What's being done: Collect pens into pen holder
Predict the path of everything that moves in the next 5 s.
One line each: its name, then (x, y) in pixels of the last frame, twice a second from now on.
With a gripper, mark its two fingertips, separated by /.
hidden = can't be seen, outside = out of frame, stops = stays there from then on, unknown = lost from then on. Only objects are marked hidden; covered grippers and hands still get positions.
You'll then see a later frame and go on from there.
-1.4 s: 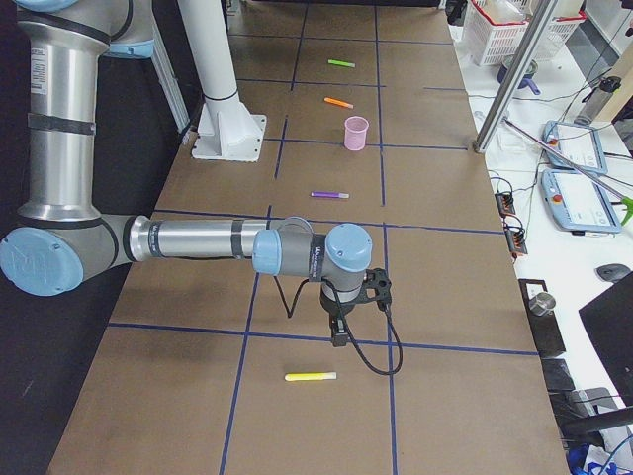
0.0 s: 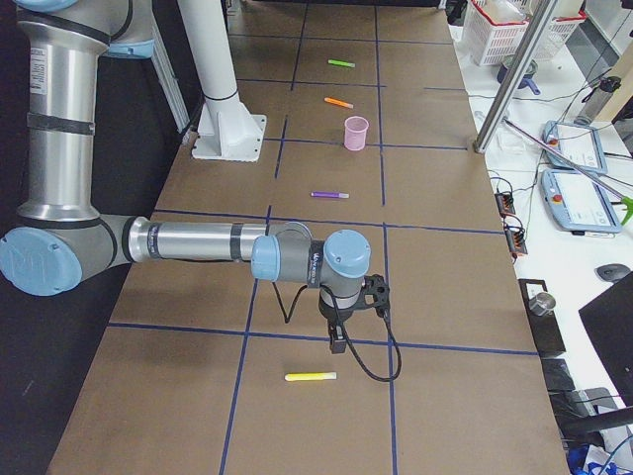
robot's left gripper: outside outside/(355, 3) (366, 16)/(361, 25) (367, 29)/(362, 37) (366, 35)/(360, 42) (366, 35)/(360, 43) (367, 36)/(360, 43) (365, 39)/(358, 47) (362, 51)/(356, 59) (358, 59)/(352, 67) (357, 60)/(350, 69)
robot's right gripper: (329, 312)/(334, 347) (318, 319)/(323, 354) (304, 349)/(309, 384) (299, 371)/(302, 408) (316, 364)/(320, 400) (325, 352)/(329, 385) (320, 354)/(323, 387) stops

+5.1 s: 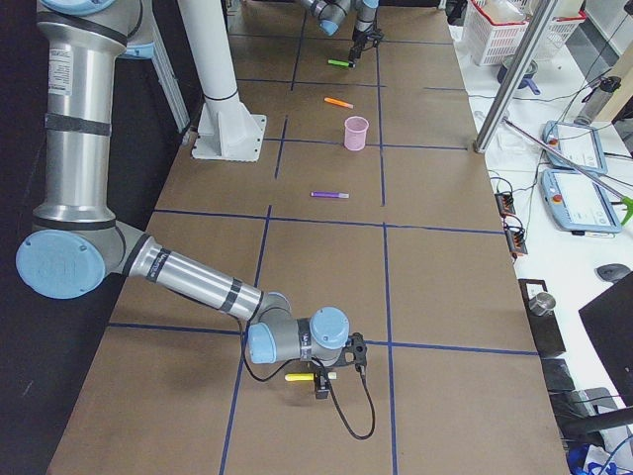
green highlighter pen: (341, 63) (342, 63) (342, 62) (348, 59) (357, 55) (364, 55) (367, 69) (369, 83) (369, 96) (367, 108) (365, 119)
robot's left gripper: (357, 60)/(350, 69) (356, 62)/(350, 69) (354, 66)/(352, 68) (354, 66)/(353, 68) (361, 60)/(360, 61) (380, 55)/(379, 56) (396, 54)/(395, 55) (391, 71)/(390, 72) (384, 91)/(383, 91) (385, 104)/(384, 104) (378, 113)/(377, 113)

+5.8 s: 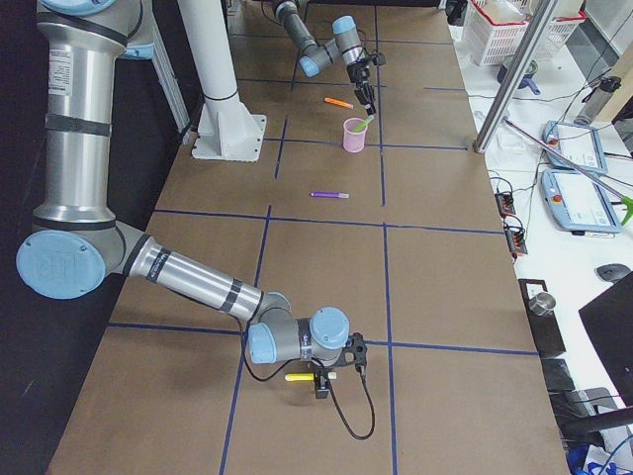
yellow highlighter pen: (311, 376) (311, 376) (311, 376) (311, 375) (312, 373) (318, 367) (343, 331) (367, 291) (371, 253) (376, 215) (379, 177)
robot's left gripper: (374, 116)/(372, 116) (379, 109)/(372, 112) (393, 91)/(389, 95) (396, 70)/(394, 74) (394, 67)/(392, 71) (393, 67)/(392, 71) (384, 70)/(379, 76) (362, 78)/(353, 86) (347, 88)/(336, 98) (345, 96)/(335, 105) (346, 99)/(336, 109)
robot's right gripper: (316, 356)/(319, 389) (316, 356)/(319, 389) (316, 356)/(319, 389) (316, 359)/(318, 387) (317, 367)/(318, 378) (323, 365)/(324, 371) (348, 333)/(350, 339) (375, 287)/(378, 292) (393, 236)/(396, 241) (391, 196)/(393, 200) (383, 174)/(386, 179)

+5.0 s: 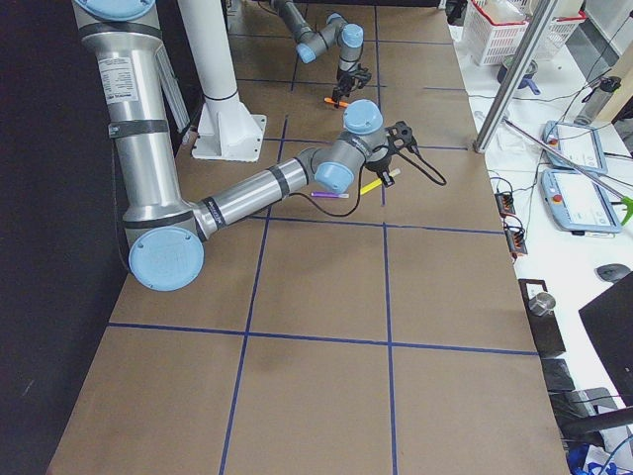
yellow highlighter pen: (380, 181) (376, 139) (373, 113) (371, 97) (368, 97) (365, 108) hidden hidden hidden hidden hidden
robot's right gripper: (384, 177)/(387, 181) (380, 134)/(383, 138) (372, 101)/(375, 105) (372, 86)/(374, 90) (375, 89)/(377, 92) (372, 104)/(374, 108) (366, 111)/(368, 115) (365, 111)/(368, 117) (363, 102)/(372, 120) (363, 109)/(370, 126) (366, 124)/(372, 142)

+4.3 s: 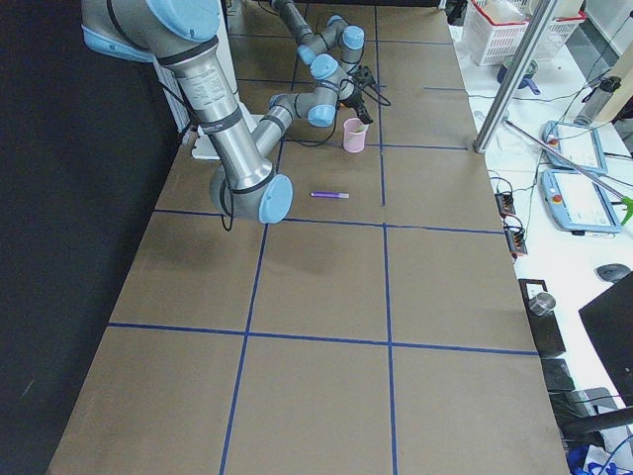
orange highlighter pen: hidden hidden hidden hidden (362, 85) (369, 81) (377, 76) (383, 73) (386, 74) (385, 86) (384, 99)
robot's left gripper: (347, 100)/(337, 110) (346, 101)/(338, 110) (345, 104)/(341, 109) (346, 104)/(344, 106) (362, 92)/(360, 94) (378, 79)/(377, 81) (385, 77)/(384, 78) (389, 75)/(387, 77) (392, 75)/(391, 76) (392, 86)/(391, 87) (390, 100)/(389, 101)
robot's right gripper: (363, 105)/(371, 122) (365, 117)/(371, 135) (368, 129)/(373, 147) (366, 135)/(371, 153) (357, 149)/(361, 167) (350, 166)/(352, 184) (347, 178)/(348, 195) (341, 182)/(341, 199) stops

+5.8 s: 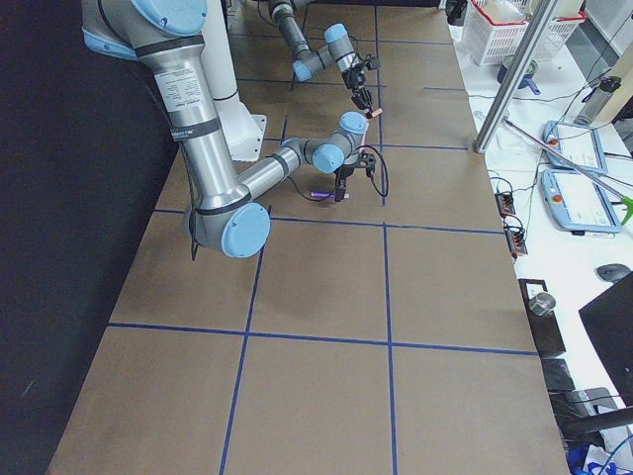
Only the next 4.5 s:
purple highlighter pen: (329, 195) (329, 195) (329, 195) (329, 195) (329, 194) (329, 194) (331, 192) (342, 188) (354, 182) (372, 170)
robot's left gripper: (373, 119)/(371, 120) (372, 120)/(370, 121) (373, 117)/(367, 120) (376, 113)/(368, 116) (385, 101)/(380, 105) (392, 78)/(389, 82) (401, 46)/(400, 49) (405, 23)/(404, 25) (406, 6)/(402, 13) outside/(393, 3)
robot's right gripper: (338, 183)/(337, 201) (338, 183)/(338, 201) (339, 182)/(339, 201) (339, 183)/(338, 200) (339, 186)/(338, 200) (339, 192)/(338, 196) (338, 193)/(338, 196) (348, 189)/(348, 192) (363, 181)/(363, 185) (382, 168)/(382, 172)

